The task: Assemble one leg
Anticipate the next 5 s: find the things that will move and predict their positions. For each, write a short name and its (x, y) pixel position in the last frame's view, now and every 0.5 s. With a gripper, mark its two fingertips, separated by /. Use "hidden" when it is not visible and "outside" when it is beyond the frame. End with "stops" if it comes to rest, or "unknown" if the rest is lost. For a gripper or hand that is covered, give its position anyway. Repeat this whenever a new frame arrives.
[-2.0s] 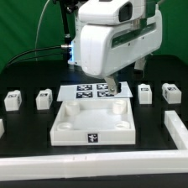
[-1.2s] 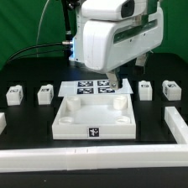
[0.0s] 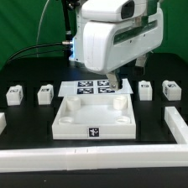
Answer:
white square tabletop: (95, 116) (95, 116) (95, 116) (95, 116) (95, 116) (95, 116) (95, 116) (96, 115) (95, 114) (93, 114) (100, 115)
gripper: (119, 88)/(137, 77) (119, 88)/(137, 77) (109, 88)/(123, 77) (98, 89)/(109, 78) (98, 91)/(106, 80) (102, 96)/(103, 85) (103, 103)/(104, 90) (103, 102)/(104, 91) (103, 97)/(103, 96) (103, 97)/(103, 96) (106, 98)/(106, 97)

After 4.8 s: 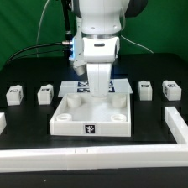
white square tabletop: (93, 114) (111, 118) (128, 123) (133, 128) (133, 130) stops
gripper: (103, 97)/(103, 96) (117, 100)/(117, 99) (132, 104)/(131, 103) (134, 107)/(134, 106) (136, 113)/(135, 107) (137, 117)/(134, 103) (140, 108)/(139, 95) (132, 90)/(135, 80) (124, 90)/(140, 81) (129, 84)/(155, 80) (150, 82)/(175, 78)

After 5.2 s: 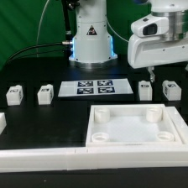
white table leg with tags: (172, 90) (172, 90) (172, 90) (172, 90) (172, 90) (172, 90) (172, 90) (172, 90) (171, 88) (163, 69) (162, 65)
gripper: (158, 81)/(183, 77) (154, 81)/(179, 77) (157, 82)/(181, 79) (163, 85)/(186, 82) (163, 87)/(186, 84) (161, 90)/(185, 88) (161, 93)/(185, 91) (166, 93)/(180, 92) (167, 93)/(178, 92) (158, 72)/(169, 71) (156, 67)/(169, 65)

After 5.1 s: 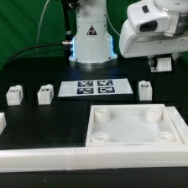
white table leg with tags: (162, 65) (161, 68) (158, 67) (154, 67) (153, 76) (155, 85) (157, 92) (166, 96) (171, 100) (168, 103) (171, 106)
gripper: (156, 66)/(168, 65) (156, 68)/(169, 65) (150, 64)/(163, 61) (150, 64)/(162, 62) (143, 71)/(156, 70) (152, 81)/(166, 80) (147, 86)/(161, 85) (159, 91)/(173, 88) (164, 94)/(178, 92) (161, 97)/(175, 95) (163, 100)/(178, 97)

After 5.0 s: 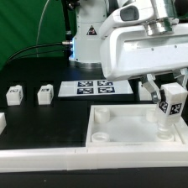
white table leg with tags: (171, 106) (169, 109) (168, 112) (166, 115) stops
gripper: (163, 100)/(178, 97) (163, 108)/(177, 105) (160, 110)/(174, 108) (158, 112)/(172, 109) (157, 102)/(186, 96) (156, 98)/(186, 92) (151, 103)/(182, 97) (150, 102)/(182, 93) (153, 100)/(185, 90) (146, 103)/(179, 93) (147, 108)/(180, 98)

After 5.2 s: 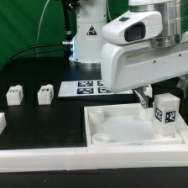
white square tabletop: (130, 130) (131, 129) (132, 128) (134, 127) (133, 127) (133, 127) (133, 127) (133, 127) (133, 126) stops
gripper: (150, 107)/(177, 99) (157, 105)/(172, 100) (157, 104)/(174, 101) (159, 102)/(176, 103) (161, 101)/(174, 104) (155, 100)/(182, 106) (152, 104)/outside (157, 110)/(186, 101) (160, 110)/(183, 102) (162, 108)/(176, 104) (158, 109)/(175, 107)

